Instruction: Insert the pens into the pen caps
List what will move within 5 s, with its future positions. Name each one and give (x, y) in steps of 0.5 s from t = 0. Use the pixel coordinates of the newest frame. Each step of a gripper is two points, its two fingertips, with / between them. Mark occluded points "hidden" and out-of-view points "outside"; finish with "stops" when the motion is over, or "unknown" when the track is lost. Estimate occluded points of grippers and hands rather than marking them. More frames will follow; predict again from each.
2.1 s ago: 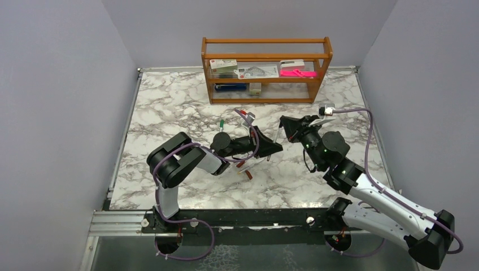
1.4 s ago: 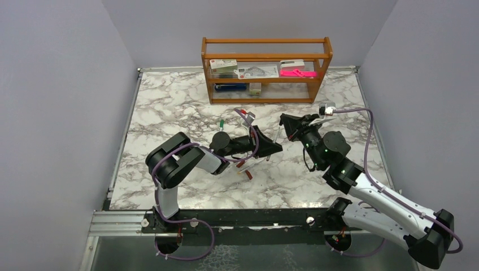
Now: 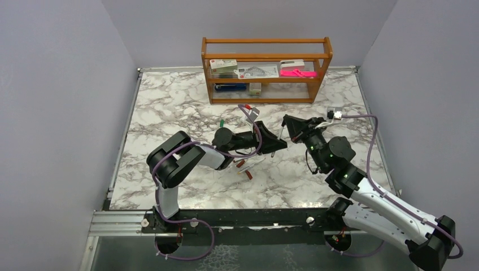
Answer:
white pen with black tip: (278, 139) (276, 138) (274, 137) (272, 136) (267, 118) (265, 112) hidden hidden hidden hidden hidden
black pen cap: (284, 122) (280, 124) (277, 123) (275, 121) (263, 103) (259, 97) hidden hidden hidden hidden hidden
robot's left gripper: (287, 143)/(287, 143) (285, 139)/(285, 140) (283, 137)/(283, 138) (281, 137)/(281, 137) (277, 107)/(277, 108) (273, 110)/(273, 111) (235, 125)/(236, 125) (229, 130)/(230, 131) (226, 132)/(229, 132) (223, 130)/(231, 132) (233, 122)/(241, 126)
robot's right gripper: (285, 117)/(286, 116) (282, 120)/(283, 120) (277, 119)/(279, 119) (273, 121)/(274, 120) (264, 146)/(265, 146) (271, 153)/(272, 152) (272, 155)/(273, 155) (272, 156)/(273, 156) (272, 156)/(273, 156) (272, 157)/(273, 156) (267, 157)/(269, 157)

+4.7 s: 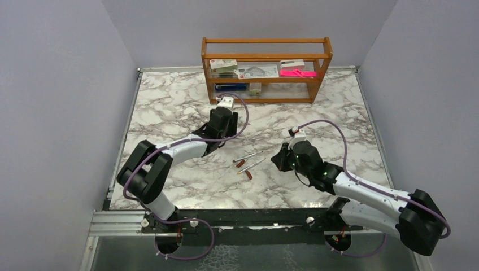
white pen with brown tip: (252, 165) (252, 165) (252, 165) (252, 165) (252, 165) (252, 165) (252, 165) (252, 164) (254, 163) (262, 159) (266, 156)
robot's left gripper: (222, 124)/(234, 126) (246, 130)/(252, 136) (254, 146)/(259, 155) (260, 148)/(260, 149) (259, 147)/(261, 150) (255, 151)/(260, 160) (251, 160)/(255, 167) (258, 162)/(258, 162) (261, 163)/(262, 164) (273, 152)/(273, 152) (275, 153)/(275, 153)
robot's right gripper: (272, 158)/(273, 158) (267, 156)/(271, 155) (281, 153)/(287, 153) (283, 155)/(289, 155) (284, 157)/(290, 156) (283, 157)/(289, 157) (282, 157)/(288, 157) (283, 154)/(289, 154) (285, 152)/(292, 153) (276, 149)/(284, 151) (275, 147)/(278, 148)

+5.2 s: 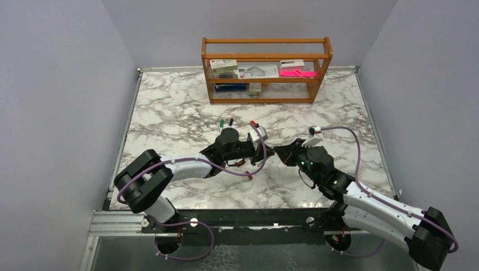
white pen with brown tip: (266, 156) (267, 156) (267, 156) (253, 148) (238, 138) (229, 133) stops
brown pen cap: (249, 175) (249, 175) (249, 175) (249, 175) (249, 175) (249, 175) (249, 175) (251, 174) (253, 173) (253, 170) (251, 164)
robot's left gripper: (275, 153)/(275, 153) (275, 152)/(277, 156) (275, 155)/(276, 156) (260, 141)/(260, 142) (235, 131)/(237, 132) (232, 131)/(233, 132) stops
robot's right gripper: (276, 147)/(277, 147) (277, 145)/(278, 145) (278, 142)/(279, 142) (272, 147)/(280, 147) (256, 166)/(258, 166) (249, 175)/(250, 174) (247, 176)/(248, 176) (251, 178)/(252, 177) (255, 176)/(256, 176) (255, 171)/(256, 171) (252, 164)/(258, 163)

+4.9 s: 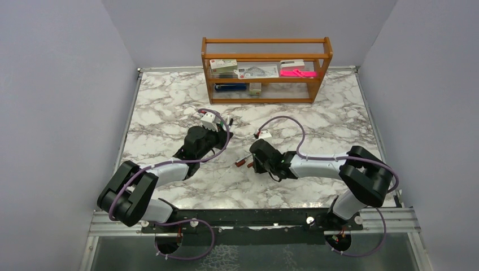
white pen with brown tip: (230, 134) (230, 134) (230, 134) (230, 134) (230, 134) (230, 134) (230, 134) (232, 135) (242, 138) (262, 148) (266, 149)
brown pen cap: (251, 164) hidden hidden hidden hidden hidden hidden hidden hidden (270, 129) (274, 127)
robot's left gripper: (231, 133)/(232, 133) (231, 132)/(232, 133) (231, 133)/(233, 133) (231, 133)/(232, 133) (231, 133)/(232, 133) (231, 133)/(232, 133) (231, 133)/(232, 133) (232, 134)/(233, 134) (246, 139)/(247, 140) (267, 151)/(268, 151) (271, 153)/(272, 154)
robot's right gripper: (253, 165)/(257, 164) (247, 159)/(257, 158) (248, 160)/(260, 161) (253, 163)/(257, 163) (249, 163)/(261, 165) (251, 166)/(257, 167) (251, 168)/(255, 168) (256, 167)/(257, 167) (267, 141)/(268, 141) (269, 127)/(271, 127) (275, 125)/(276, 125)

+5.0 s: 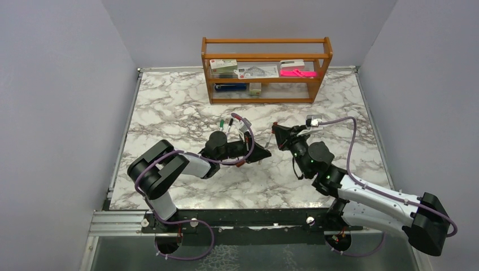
robot's left gripper: (271, 153)/(271, 154) (275, 150)/(275, 151) (275, 151)/(275, 152) (275, 152)/(275, 153) (275, 151)/(275, 152) (275, 151)/(275, 152) (277, 148)/(277, 149) stops

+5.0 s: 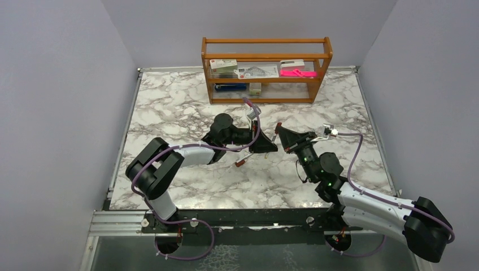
white pen with brown tip: (272, 142) (270, 138) (269, 133) (253, 132) hidden hidden hidden hidden hidden hidden hidden
brown pen cap: (278, 127) (277, 124) (276, 120) (258, 118) hidden hidden hidden hidden hidden hidden hidden
robot's left gripper: (277, 146)/(278, 146) (277, 145)/(277, 146) (276, 141)/(276, 142) (259, 134)/(260, 134) (237, 135)/(238, 136) (231, 136)/(235, 137) (237, 137)/(244, 140) (249, 137)/(257, 145) (249, 142)/(256, 151) (250, 147)/(255, 154) (255, 149)/(255, 149)
robot's right gripper: (276, 129)/(277, 129) (276, 130)/(277, 130) (278, 138)/(282, 137) (283, 149)/(292, 147) (280, 153)/(288, 152) (280, 155)/(287, 155) (280, 157)/(287, 157) stops

